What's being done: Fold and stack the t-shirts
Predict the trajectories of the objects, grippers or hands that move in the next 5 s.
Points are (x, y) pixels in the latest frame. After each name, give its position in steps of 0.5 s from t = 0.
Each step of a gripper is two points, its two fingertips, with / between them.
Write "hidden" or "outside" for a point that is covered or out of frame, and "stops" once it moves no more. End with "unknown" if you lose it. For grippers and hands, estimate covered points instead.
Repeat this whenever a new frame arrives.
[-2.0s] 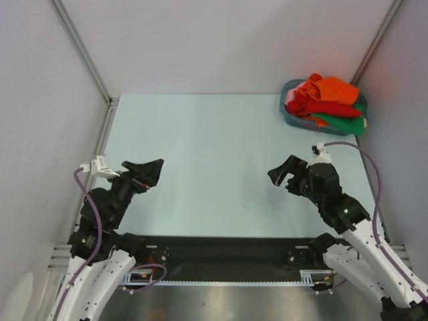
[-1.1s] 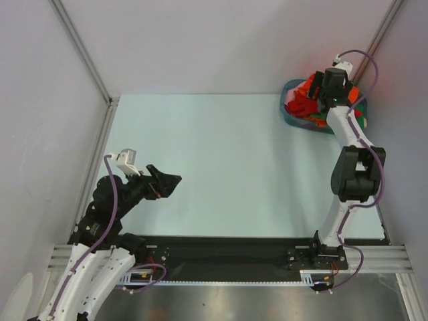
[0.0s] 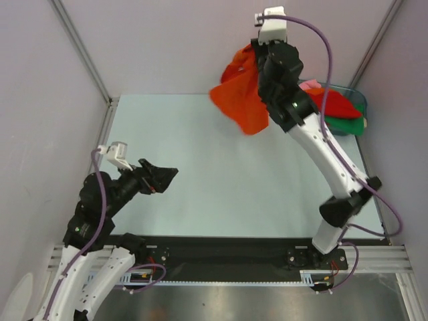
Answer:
orange t-shirt: (246, 92) (216, 195) (215, 195) (215, 195) (215, 195) (217, 186) (230, 150) (237, 130) (215, 171) stops
robot's left gripper: (159, 168)/(177, 168) (147, 160)/(164, 162) (194, 206)/(203, 206) (200, 214)/(209, 213) (203, 202)/(204, 202) (174, 152)/(174, 152) (217, 70)/(217, 70) (184, 83)/(184, 83) (139, 135)/(156, 130) (155, 189)/(171, 180) (167, 198)/(173, 191)
robot's right gripper: (274, 38)/(274, 38) (261, 161)/(279, 159) (245, 195)/(259, 192) (259, 199)/(272, 199) (262, 194)/(262, 194) (253, 167)/(253, 167) (293, 100)/(293, 100) (237, 163)/(237, 163) (213, 168)/(220, 166) (254, 194)/(267, 193) (272, 201)/(285, 205)

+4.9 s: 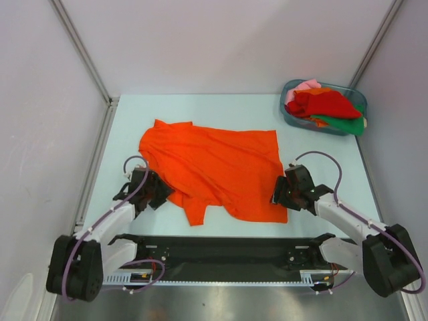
robot's left gripper: (165, 200)/(173, 191) (157, 182)/(157, 182) (152, 175)/(152, 175) (146, 182)/(146, 182) (168, 155)/(188, 147) (146, 185)/(164, 174) (140, 183)/(158, 170) (139, 185)/(156, 172) (152, 208)/(163, 198) (158, 206)/(165, 200) (163, 202)/(165, 201)
robot's right gripper: (271, 201)/(284, 204) (273, 201)/(286, 206) (267, 185)/(279, 188) (257, 162)/(266, 165) (262, 158)/(273, 160) (199, 191)/(209, 186) (179, 202)/(187, 197) (189, 203)/(189, 203) (195, 216)/(200, 212) (222, 192)/(228, 189) (245, 188)/(253, 187)

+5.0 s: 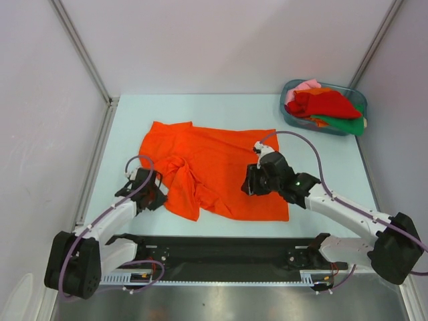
orange t-shirt: (215, 171) (215, 171) (215, 171) (215, 171) (215, 171) (215, 171) (214, 169) (212, 161) (193, 155) (157, 196) (215, 196)
robot's left gripper: (163, 203)/(165, 200) (161, 196)/(161, 196) (159, 187)/(159, 187) (158, 185)/(158, 185) (159, 185)/(159, 185) (159, 184)/(159, 184) (158, 182)/(158, 182) (149, 168)/(149, 168) (102, 128)/(102, 128) (13, 132)/(13, 132) (182, 98)/(182, 98)
robot's right gripper: (243, 188)/(250, 187) (282, 203)/(289, 208) (291, 217)/(296, 222) (286, 220)/(293, 226) (283, 215)/(290, 222) (283, 214)/(290, 221) (284, 218)/(289, 222) (285, 203)/(285, 203) (295, 143)/(295, 143) (338, 121)/(338, 121) (316, 147)/(316, 147)

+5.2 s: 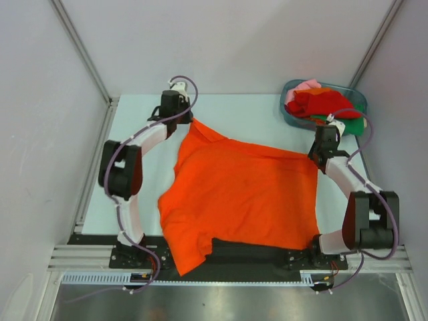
orange t-shirt: (235, 196) (235, 188) (234, 182) (234, 180) (235, 185) (235, 185) (234, 185) (231, 185) (227, 185) (226, 185) (223, 183)
robot's left gripper: (192, 114)/(192, 114) (199, 101)/(199, 101) (197, 80)/(197, 80) (195, 84)/(197, 84) (164, 116)/(173, 114) (159, 174)/(164, 170) (166, 176)/(166, 175) (144, 181)/(146, 178) (149, 148)/(157, 142) (167, 149)/(173, 147) (162, 144)/(162, 144)
robot's right gripper: (317, 154)/(317, 154) (319, 149)/(319, 149) (320, 147)/(320, 147) (322, 146)/(322, 146) (302, 132)/(310, 134) (293, 139)/(300, 141) (246, 174)/(253, 173) (211, 207)/(218, 204) (236, 160)/(244, 160) (254, 155)/(262, 156) (263, 157)/(271, 159)

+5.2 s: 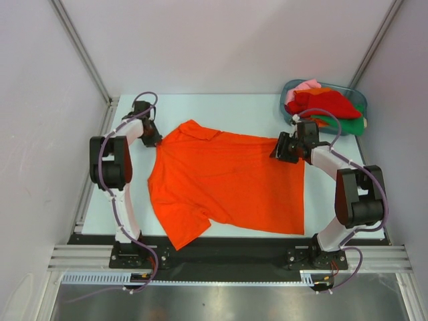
robot's left gripper: (155, 146)/(159, 144) (172, 126)/(178, 123) (180, 130)/(188, 127) (180, 126)/(190, 123) (178, 126)/(189, 122) (183, 124)/(187, 123) (181, 129)/(188, 127) (183, 130)/(183, 130) (181, 122)/(181, 122) (180, 116)/(180, 116) (180, 127)/(180, 127)
robot's right gripper: (270, 156)/(279, 159) (278, 158)/(288, 161) (286, 147)/(295, 151) (289, 146)/(297, 149) (290, 145)/(298, 149) (291, 145)/(300, 149) (294, 145)/(303, 149) (298, 144)/(305, 147) (304, 141)/(310, 146) (297, 139)/(304, 145) (292, 137)/(299, 143)

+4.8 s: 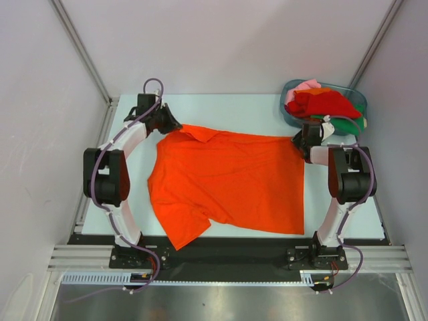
orange t-shirt: (223, 183) (222, 182) (222, 182) (222, 182) (222, 182) (222, 182) (222, 183) (214, 179) (206, 174) (202, 173) (202, 173)
robot's left gripper: (182, 127)/(182, 127) (180, 125)/(180, 125) (176, 124)/(176, 124) (180, 117)/(186, 113) (156, 139)/(169, 133) (154, 145)/(163, 142) (158, 145)/(159, 145) (140, 143)/(140, 143) (131, 134)/(143, 127) (154, 118)/(163, 108) (159, 120)/(166, 112)
robot's right gripper: (295, 138)/(302, 145) (291, 128)/(300, 135) (287, 135)/(296, 140) (285, 128)/(295, 132) (226, 140)/(235, 141) (214, 160)/(222, 159) (246, 139)/(254, 141) (255, 138)/(263, 140) (262, 121)/(272, 123) (267, 120)/(277, 121) (270, 118)/(279, 119)

